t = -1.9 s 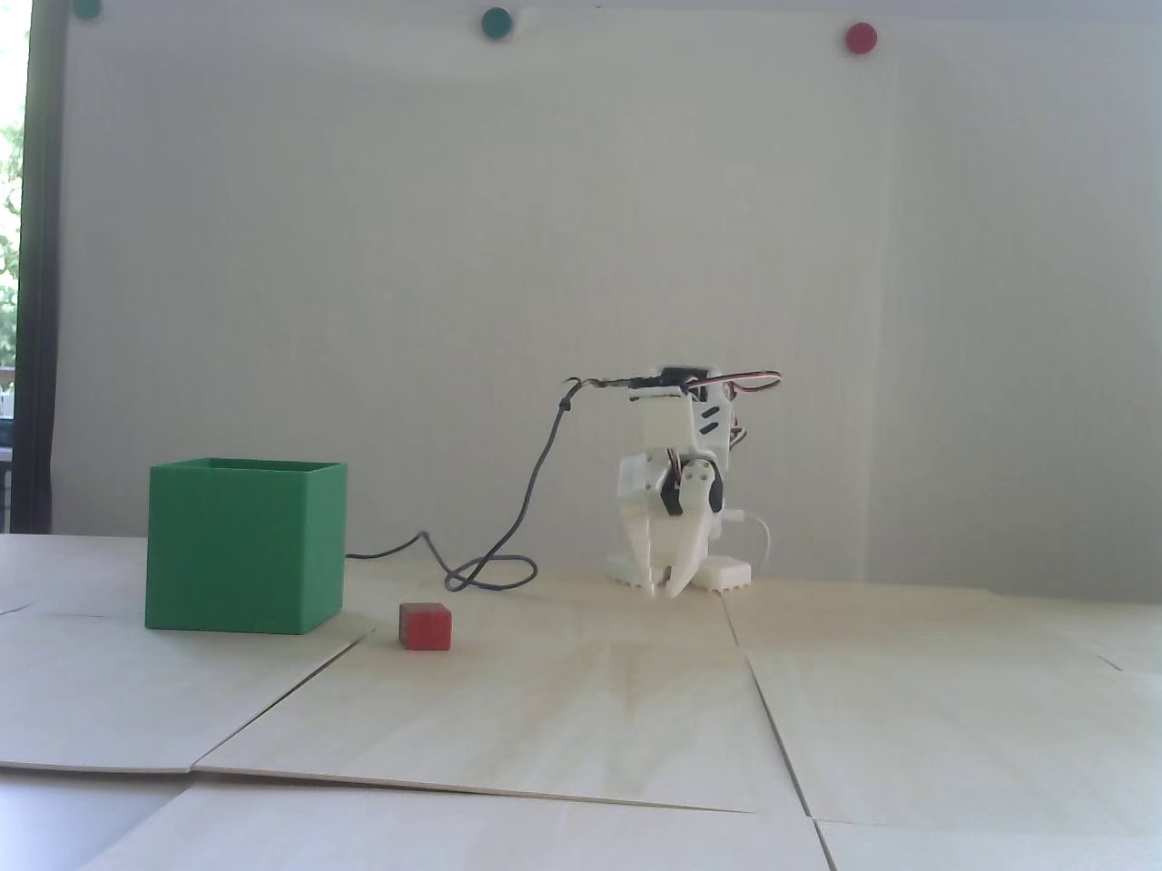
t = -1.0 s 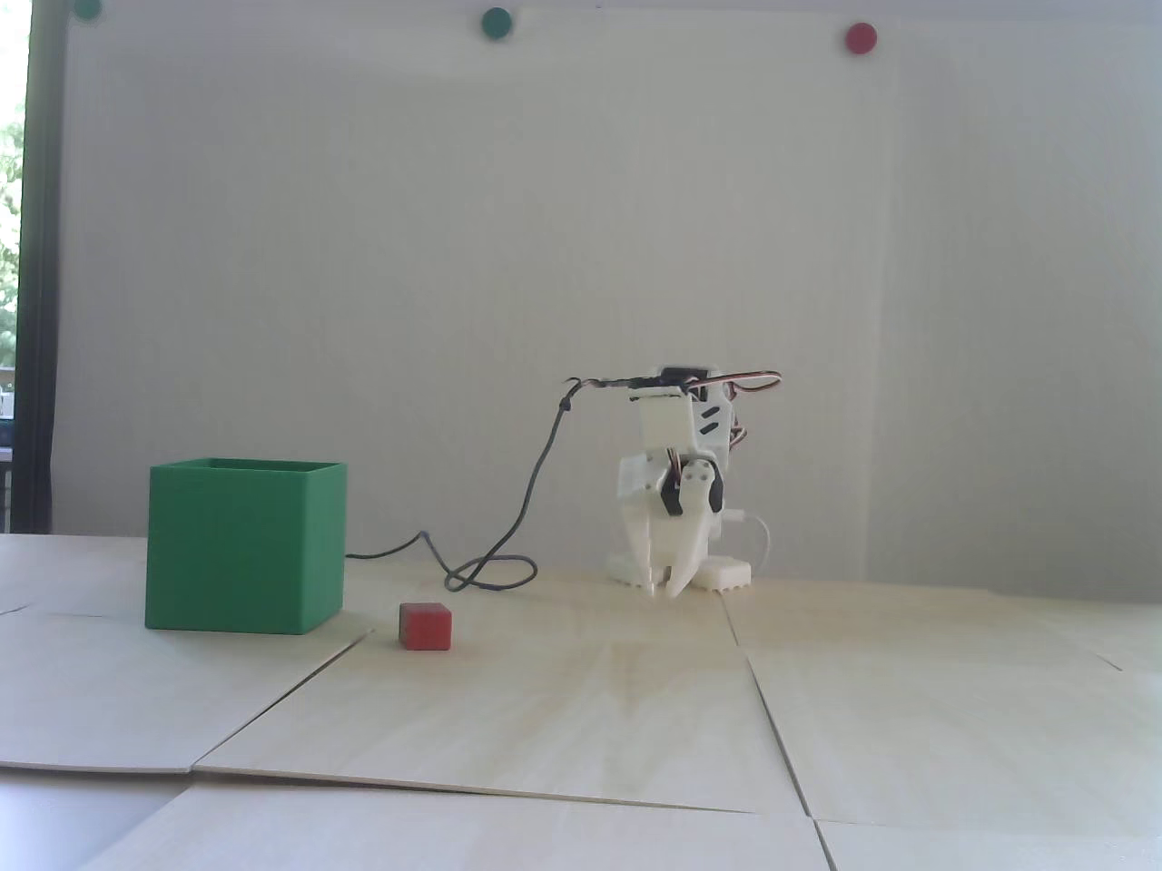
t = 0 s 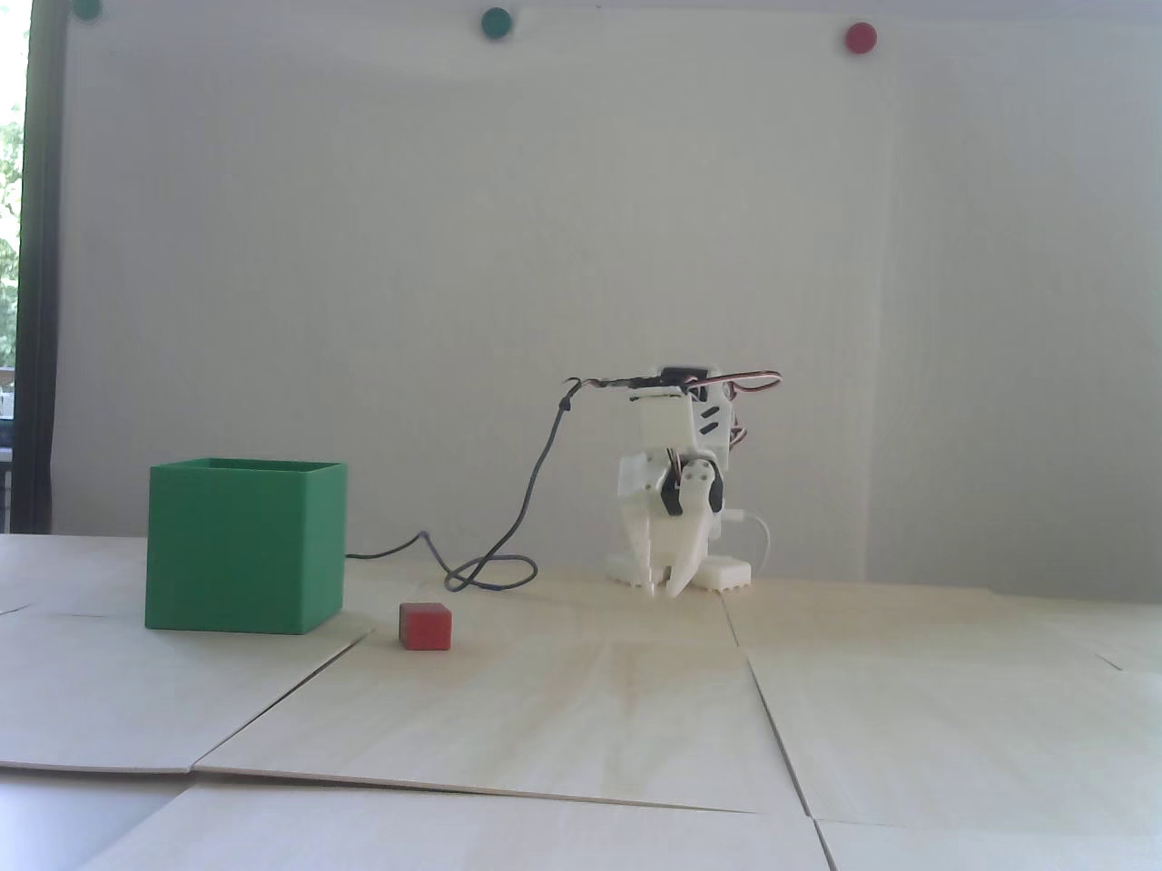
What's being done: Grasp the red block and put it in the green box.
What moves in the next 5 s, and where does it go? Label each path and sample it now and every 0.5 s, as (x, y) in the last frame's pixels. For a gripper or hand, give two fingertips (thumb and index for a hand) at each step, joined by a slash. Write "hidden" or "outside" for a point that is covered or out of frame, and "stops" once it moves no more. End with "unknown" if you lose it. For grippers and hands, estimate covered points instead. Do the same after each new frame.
gripper: (662, 580)/(662, 580) (662, 580)/(662, 580) (680, 585)/(680, 585) (653, 519)/(677, 517) (527, 547)/(546, 546) (504, 511)/(521, 511) (533, 532)/(553, 532) (536, 577)/(564, 578) (446, 548)/(467, 548) (443, 571)/(461, 572) (466, 574)/(494, 576)

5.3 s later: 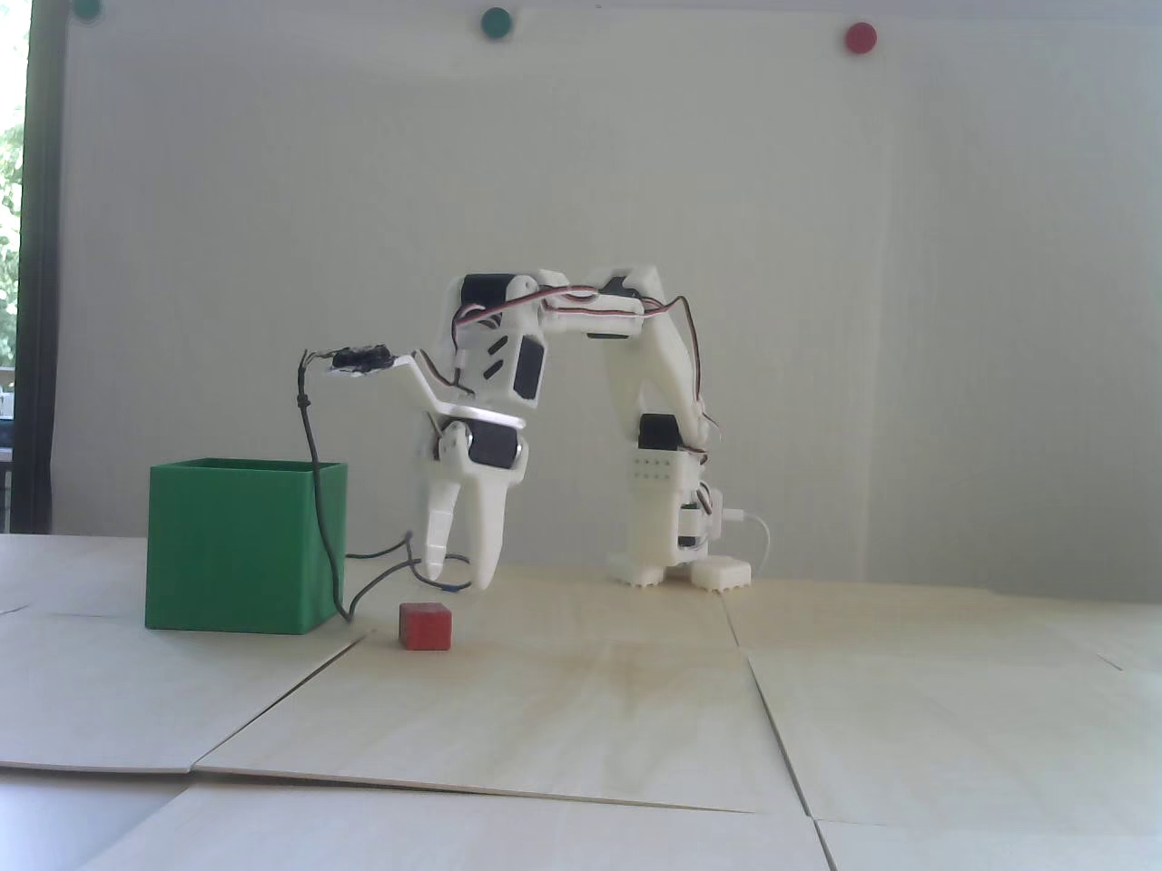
gripper: (447, 580)/(471, 583) (442, 610)/(465, 615) (438, 563)/(464, 563) (432, 563)/(456, 563) (415, 583)/(437, 586) (432, 586)/(457, 588) (447, 588)/(477, 591) (450, 589)/(485, 593) (459, 566)/(496, 571) (485, 591)/(524, 597) (469, 604)/(507, 609)

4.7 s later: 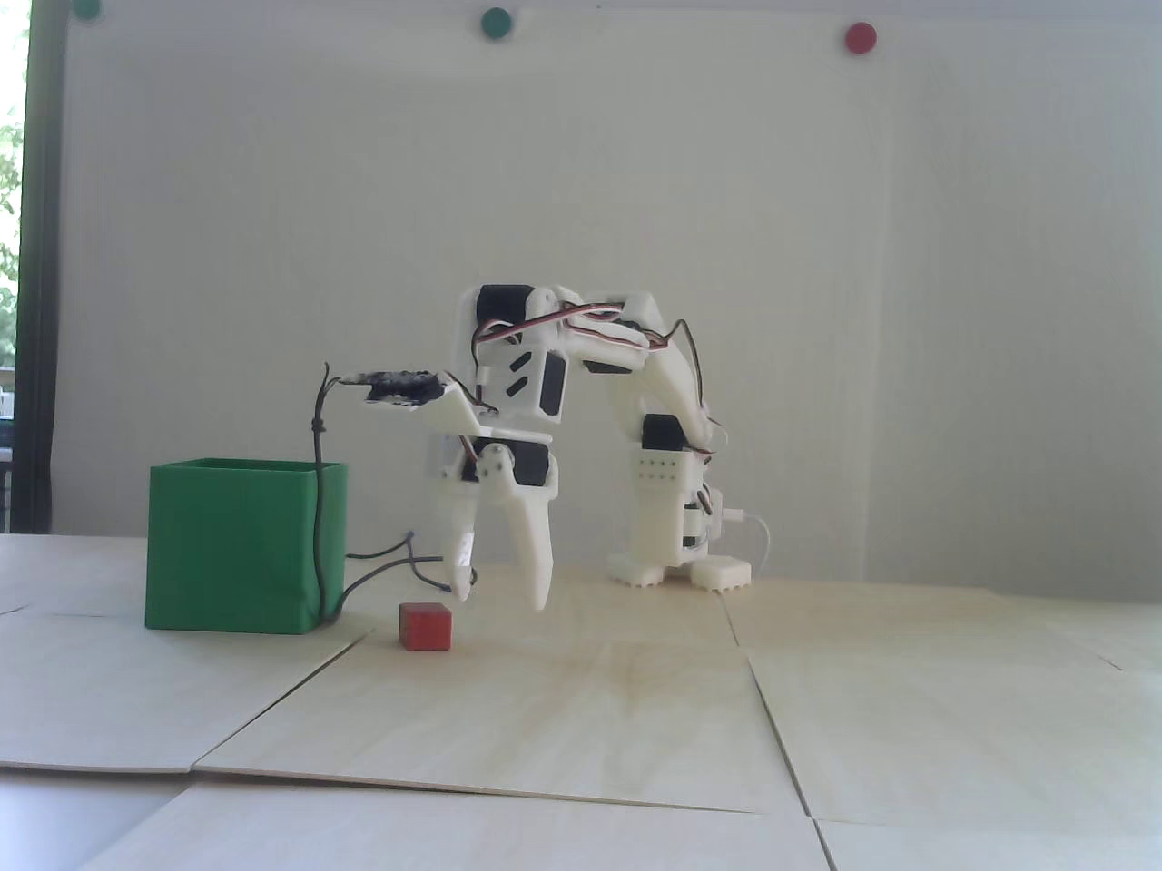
red block: (425, 626) (425, 626) (425, 626) (425, 626) (425, 626) (425, 626) (437, 625) (492, 622) stops
human hand: outside outside outside outside outside outside (103, 624)/(196, 617) (360, 630)/(448, 631) outside outside outside
gripper: (472, 604)/(510, 609) (446, 585)/(479, 589) (427, 594)/(455, 600) (460, 609)/(493, 615) (509, 609)/(554, 616) (525, 592)/(576, 597) (526, 592)/(572, 598) (526, 592)/(572, 598) (542, 595)/(589, 601) (529, 593)/(561, 600) (529, 592)/(540, 599)

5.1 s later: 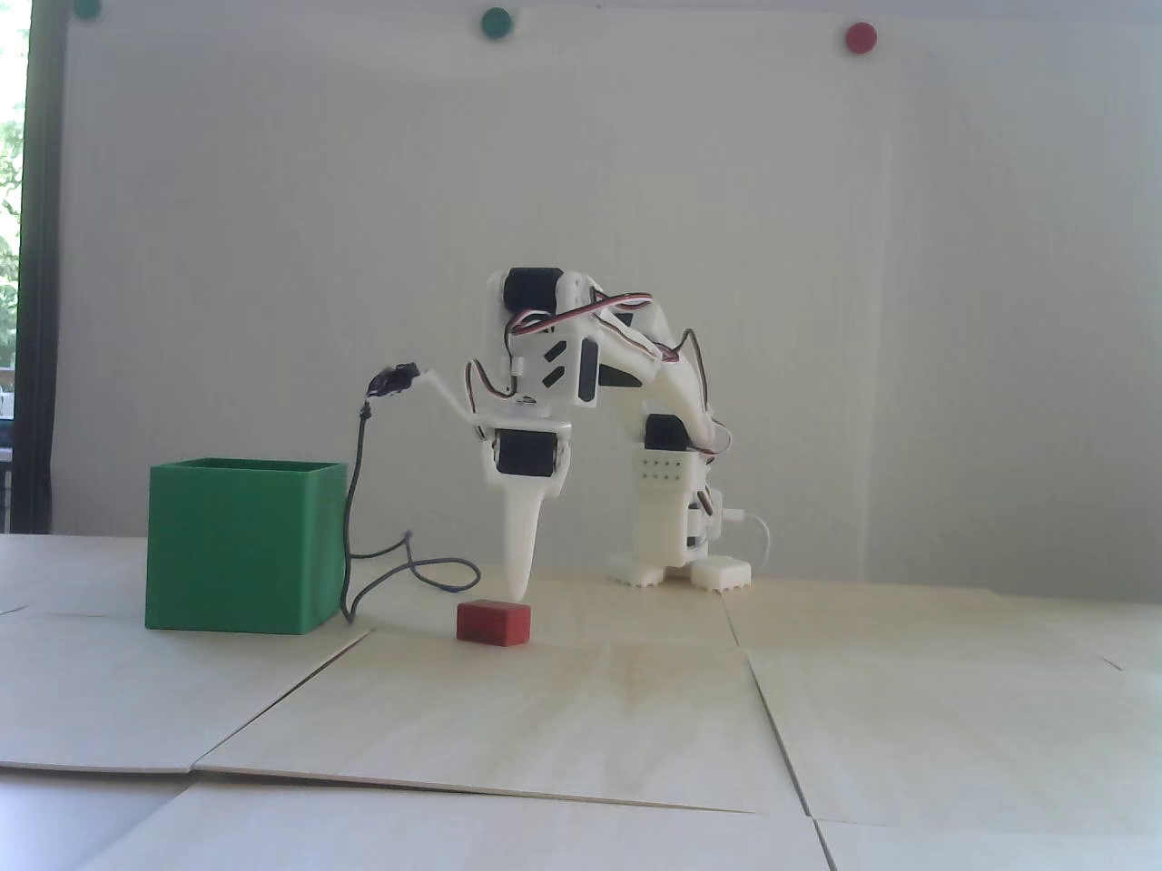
red block: (492, 622) (492, 622) (492, 622) (492, 622) (492, 622) (490, 622) (436, 552) (382, 482) (329, 412) (282, 377) (236, 343)
gripper: (530, 592)/(536, 598) (542, 630)/(544, 643) (577, 637)/(582, 646) (541, 636)/(542, 643) (509, 632)/(507, 639) (502, 630)/(502, 634) (433, 506)/(433, 503) (334, 438)/(329, 433) (318, 420)/(313, 414) (324, 327)/(320, 319) (240, 315)/(236, 306)

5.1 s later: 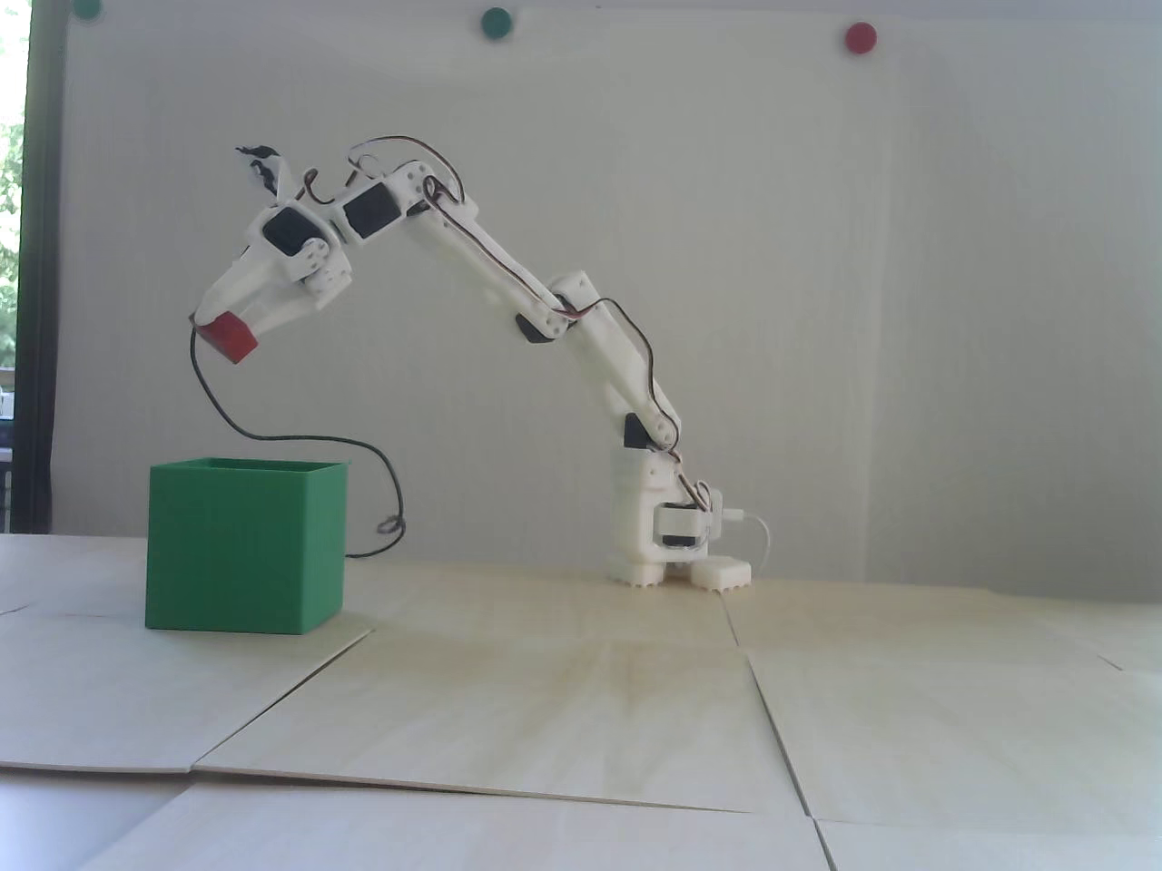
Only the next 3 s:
red block: (227, 336) (261, 342) (256, 348) hidden hidden hidden hidden
gripper: (214, 325)/(210, 316) (249, 331)/(248, 322) (245, 332)/(244, 319) (280, 338)/(280, 334) (597, 456)/(597, 456) (681, 564)/(681, 564) (681, 575)/(681, 574)

